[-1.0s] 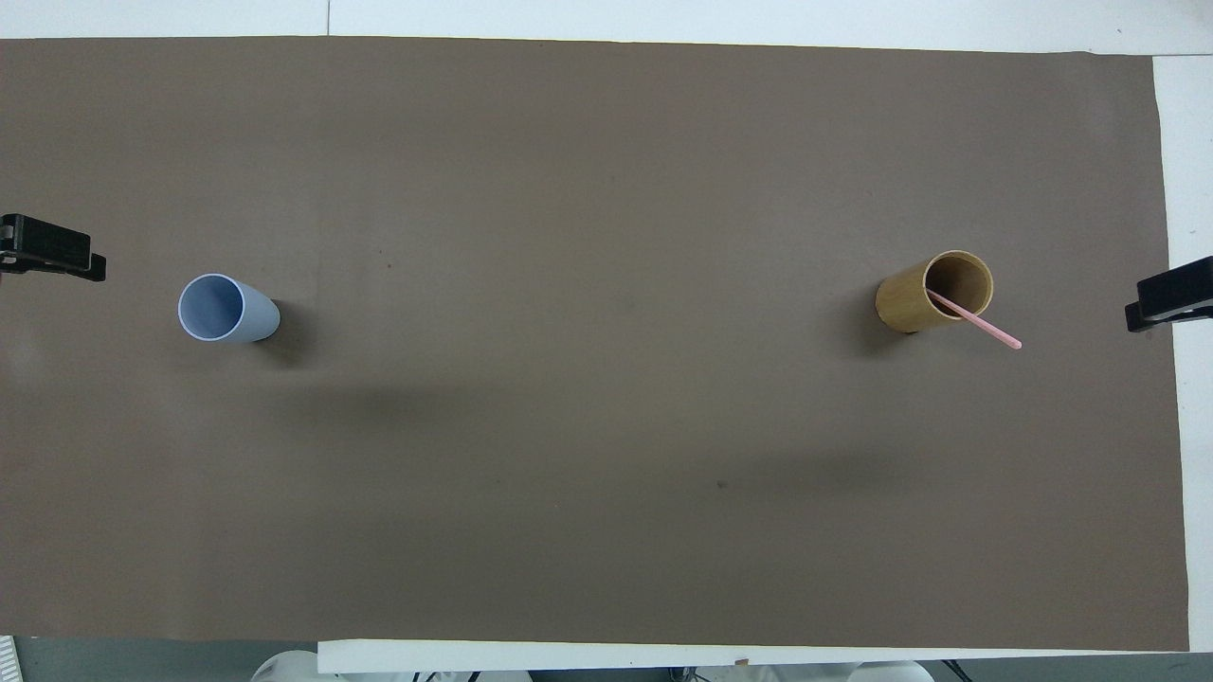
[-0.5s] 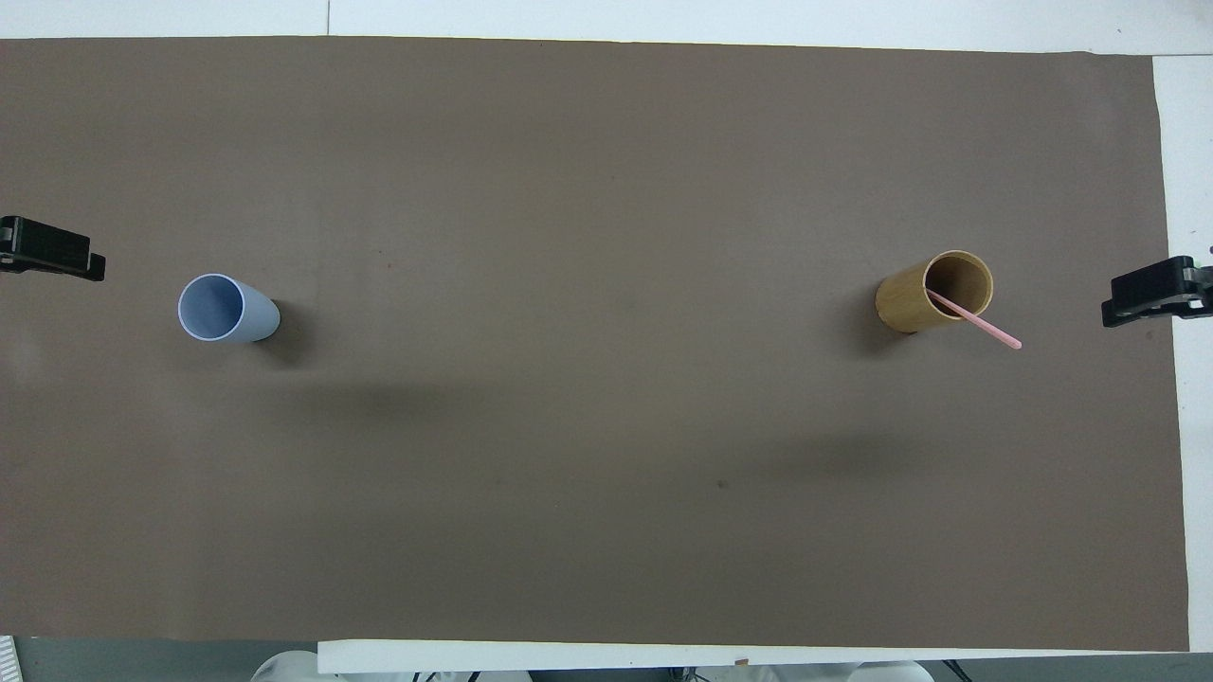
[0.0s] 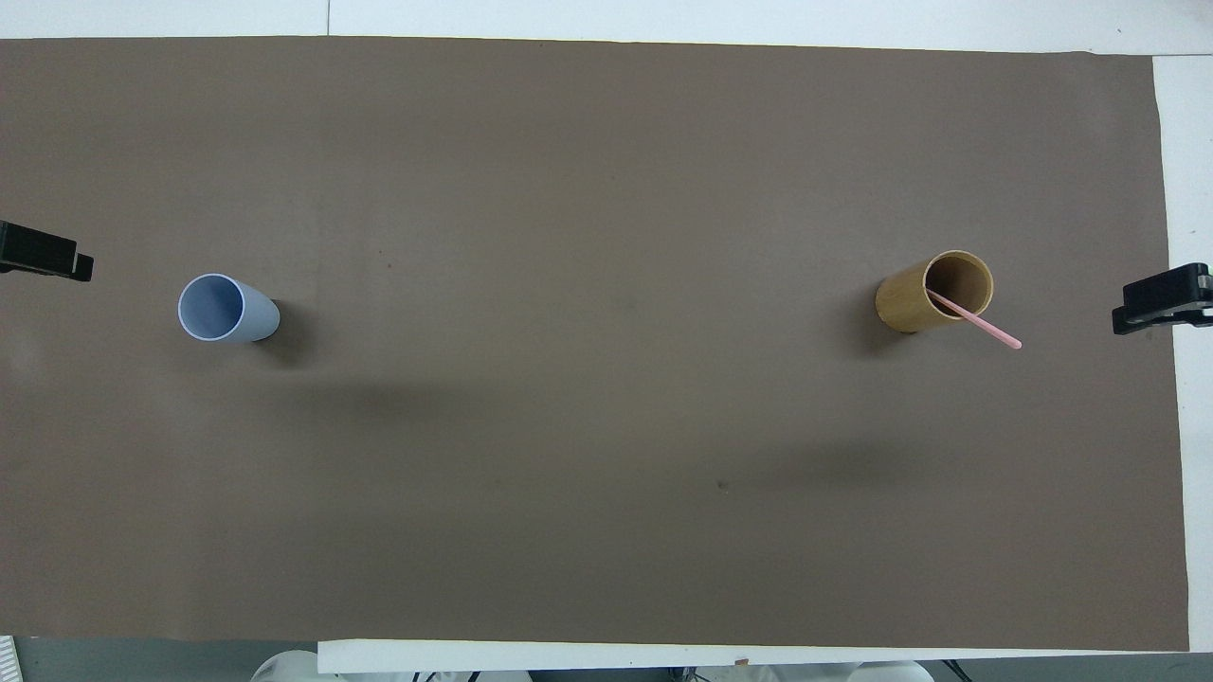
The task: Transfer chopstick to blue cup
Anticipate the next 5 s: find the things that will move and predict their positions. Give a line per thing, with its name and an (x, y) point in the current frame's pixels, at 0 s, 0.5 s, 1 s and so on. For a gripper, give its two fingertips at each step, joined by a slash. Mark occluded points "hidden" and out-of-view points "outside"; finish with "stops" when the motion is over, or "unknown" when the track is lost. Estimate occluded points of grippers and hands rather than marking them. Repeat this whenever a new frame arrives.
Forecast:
blue cup: (227, 309) (227, 309) (227, 309) (228, 309) (232, 315) (296, 330) (467, 335) (576, 350) (611, 356) stops
robot's left gripper: (78, 270)/outside (137, 256)/(48, 262) (185, 281)/(109, 288) (198, 301)/(125, 309) (196, 319)/(168, 322) (250, 329)/(246, 329) (444, 332)/(439, 332) (569, 355)/(564, 355) (589, 354)/(572, 355) (617, 343)/(545, 351) (475, 274)/(394, 301)
robot's right gripper: outside/(1123, 327) outside/(1125, 350) outside/(1116, 348) outside/(1113, 346) outside/(1113, 346) outside/(1111, 347) outside/(1108, 348) (1149, 342)/(1054, 337) (1047, 309)/(965, 317) (1040, 318)/(982, 329) (1038, 330)/(990, 339)

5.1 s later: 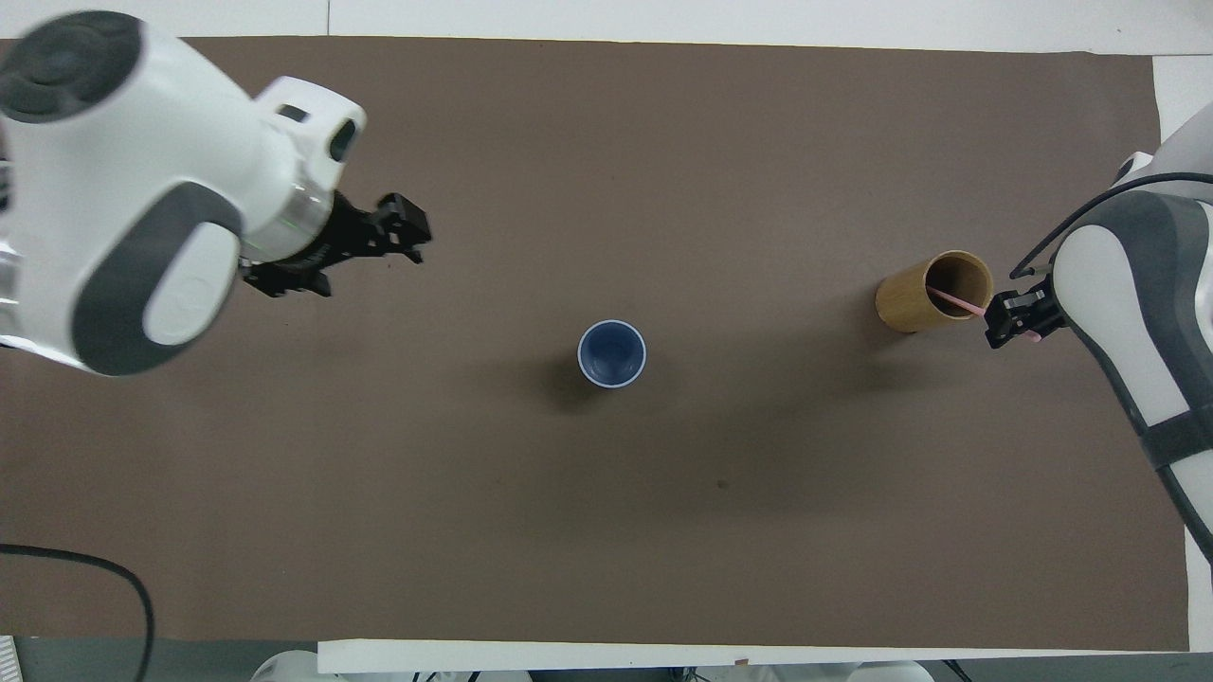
pink chopstick: (978, 309) (983, 304) (1009, 307) (1026, 306) (807, 332) (663, 350) (642, 369) (633, 382) (624, 390) stops
robot's left gripper: (417, 254)/(335, 285) (96, 228)/(9, 247) (109, 227)/(20, 242) (102, 215)/(7, 225) (102, 215)/(8, 225) (103, 215)/(8, 225) (103, 215)/(8, 225) (103, 216)/(8, 226) (117, 219)/(22, 227) (124, 225)/(31, 233) (130, 230)/(36, 238)
robot's right gripper: (1035, 331)/(992, 338) (1013, 335)/(1008, 335) (1048, 343)/(1043, 344) (1095, 344)/(1089, 346) (840, 377)/(834, 378) (683, 400)/(677, 400) (666, 427)/(660, 426) (682, 436)/(646, 431) (792, 362)/(697, 340) (1088, 334)/(971, 314) (1165, 338)/(1045, 328)

